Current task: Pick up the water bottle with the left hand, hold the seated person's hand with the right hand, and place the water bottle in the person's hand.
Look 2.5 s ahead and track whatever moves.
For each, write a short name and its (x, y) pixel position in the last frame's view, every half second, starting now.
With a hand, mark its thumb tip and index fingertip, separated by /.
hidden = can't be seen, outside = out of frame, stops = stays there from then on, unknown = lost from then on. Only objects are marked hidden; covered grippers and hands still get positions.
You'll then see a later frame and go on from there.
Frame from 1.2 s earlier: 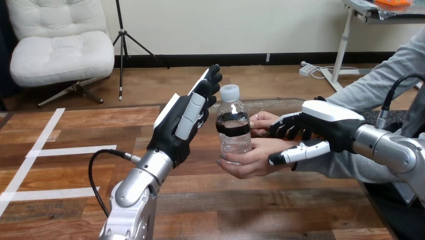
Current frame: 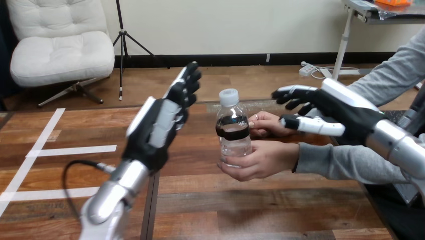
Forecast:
clear water bottle with black band: (233, 131) (233, 135) (237, 140) (246, 150) stops
left robot hand: (179, 86)/(193, 64) (157, 94)/(172, 66) (144, 108)/(162, 71) (135, 126)/(151, 89) (127, 146)/(147, 103) (123, 154)/(145, 107)
right robot hand: (281, 121)/(273, 95) (303, 108)/(285, 79) (317, 107)/(286, 72) (329, 121)/(276, 82) (335, 139)/(269, 97) (345, 145)/(275, 100)
person's left hand: (225, 159)/(218, 164) (224, 163)/(219, 168) (228, 167)/(223, 172) (236, 174)/(230, 178) stops
person's right hand: (250, 125)/(248, 120) (249, 125)/(248, 121) (251, 125)/(249, 121) (256, 125)/(253, 120) (260, 126)/(256, 120) (260, 125)/(257, 119)

